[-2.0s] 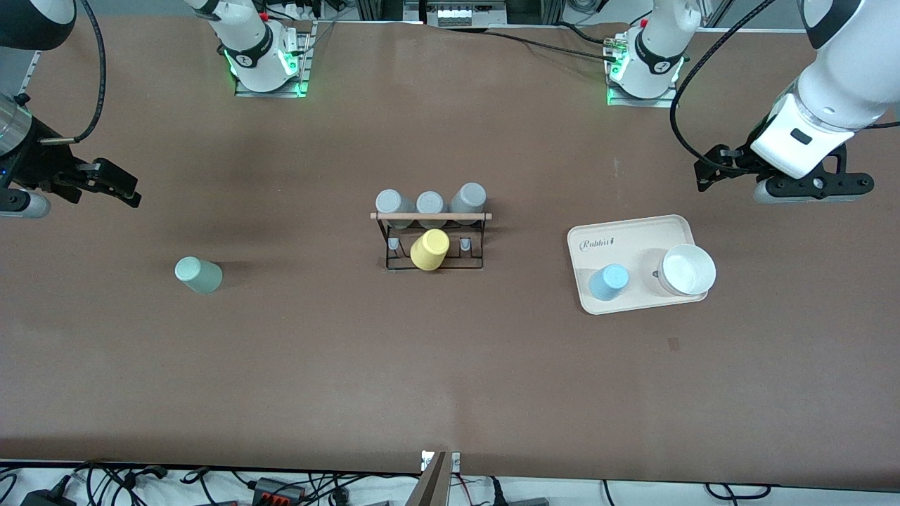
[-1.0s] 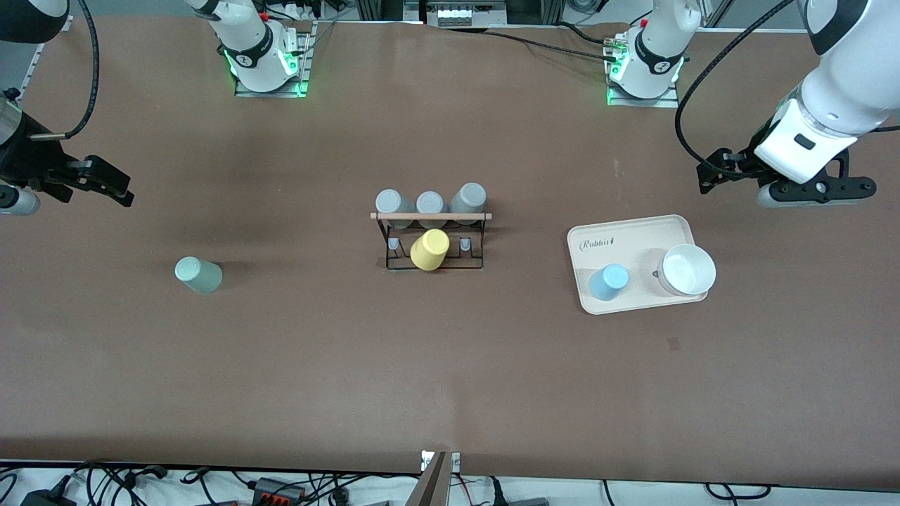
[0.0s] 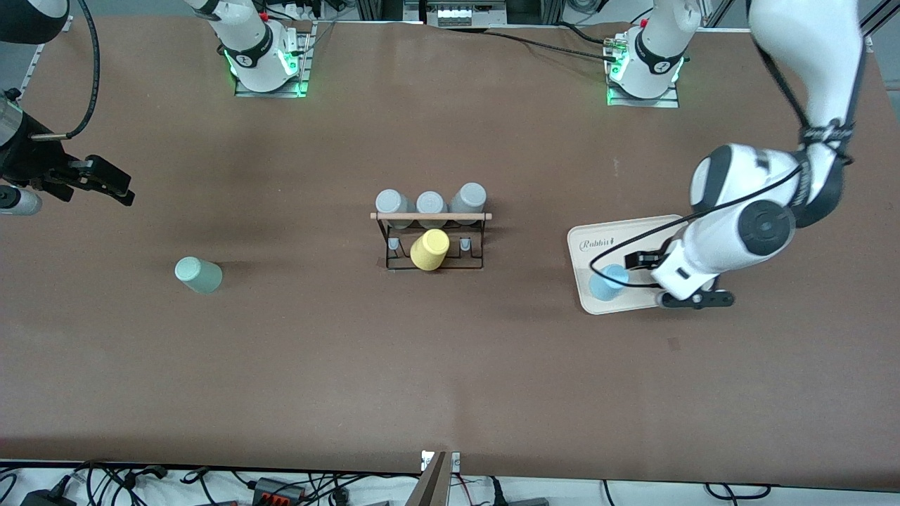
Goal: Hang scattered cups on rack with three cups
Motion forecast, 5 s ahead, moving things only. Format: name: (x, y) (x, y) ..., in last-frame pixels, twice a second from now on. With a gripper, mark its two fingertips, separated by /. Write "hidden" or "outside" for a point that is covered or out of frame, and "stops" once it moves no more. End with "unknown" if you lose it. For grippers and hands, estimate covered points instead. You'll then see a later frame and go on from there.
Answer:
mint green cup: (198, 274) (198, 274) (198, 274) (198, 274) (198, 274) (198, 274) (198, 274) (198, 274) (200, 282) (225, 274) (248, 267)
light blue cup: (607, 282) (607, 282) (607, 282) (604, 270) (598, 245) (591, 220) (535, 222) (491, 268) (481, 270) hidden hidden
robot's left gripper: (631, 266)/(673, 265) (597, 269)/(637, 267) (594, 276)/(633, 274) (600, 280)/(629, 279) (598, 281)/(625, 280) (589, 229)/(623, 231) (528, 207)/(562, 215) (485, 252)/(517, 261) (475, 252)/(504, 266) (469, 231)/(496, 246) (464, 226)/(490, 241)
robot's right gripper: (73, 197)/(129, 201) (73, 197)/(129, 201) (84, 204)/(138, 208) (109, 234)/(158, 238) (143, 265)/(186, 267) (160, 271)/(199, 271) (168, 267)/(206, 267) (175, 269)/(200, 267) (176, 275)/(202, 272) (195, 267)/(224, 266) (230, 252)/(260, 254)

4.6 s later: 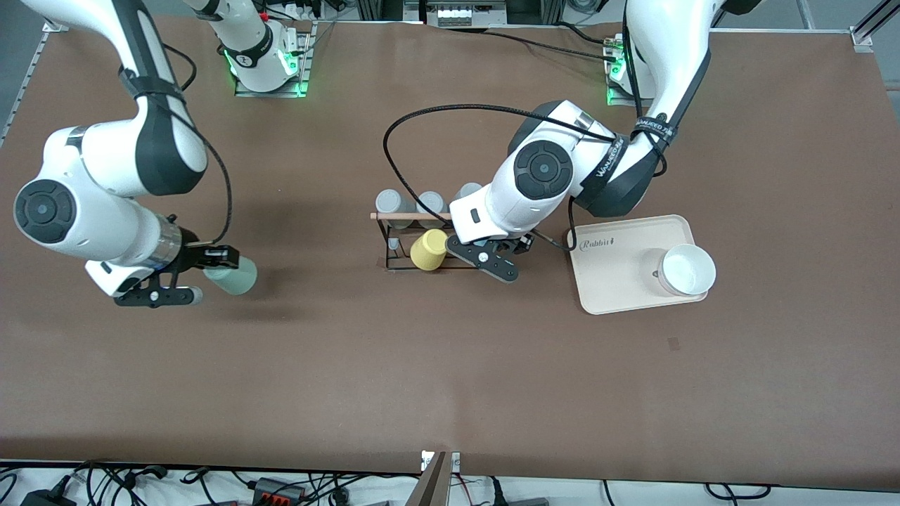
mint green cup: (231, 273) (254, 265) (276, 259) (287, 256) (308, 254) (358, 253) (391, 252) stops
robot's left gripper: (470, 231)/(497, 245) (461, 224)/(487, 239) (459, 225)/(484, 240) (461, 225)/(499, 247) (586, 199)/(635, 214) (674, 212)/(727, 217) (688, 207)/(740, 209) (712, 216)/(764, 211) (711, 219)/(764, 211) (715, 222)/(768, 215) (720, 222)/(775, 215)
robot's right gripper: (206, 264)/(234, 264) (235, 250)/(266, 252) (249, 246)/(280, 248) (257, 244)/(288, 247) (284, 239)/(315, 244) (353, 235)/(382, 241) (370, 235)/(398, 242) (377, 240)/(404, 247) (380, 244)/(406, 251) (380, 246)/(406, 252) (373, 247)/(413, 257)

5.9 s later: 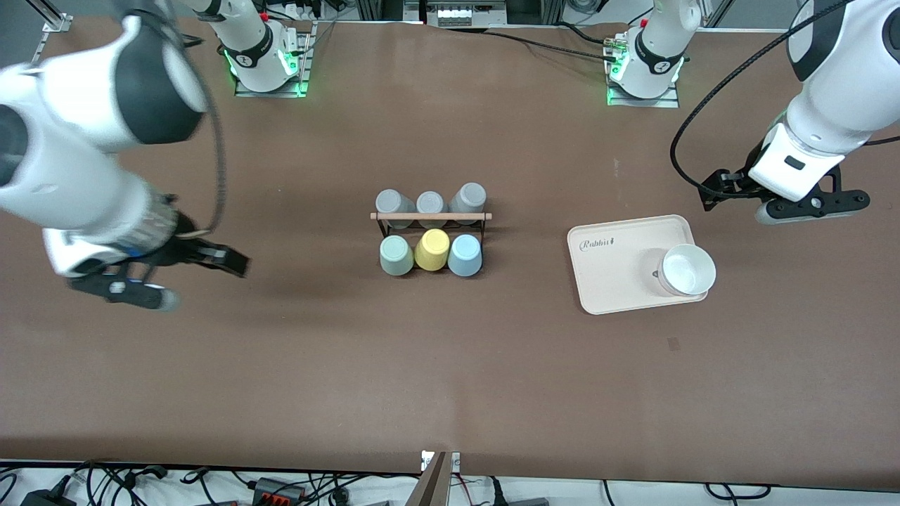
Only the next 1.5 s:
robot's right gripper: (190, 258)/(240, 271) (116, 237)/(167, 250) (112, 206)/(162, 213) (108, 196)/(160, 203)

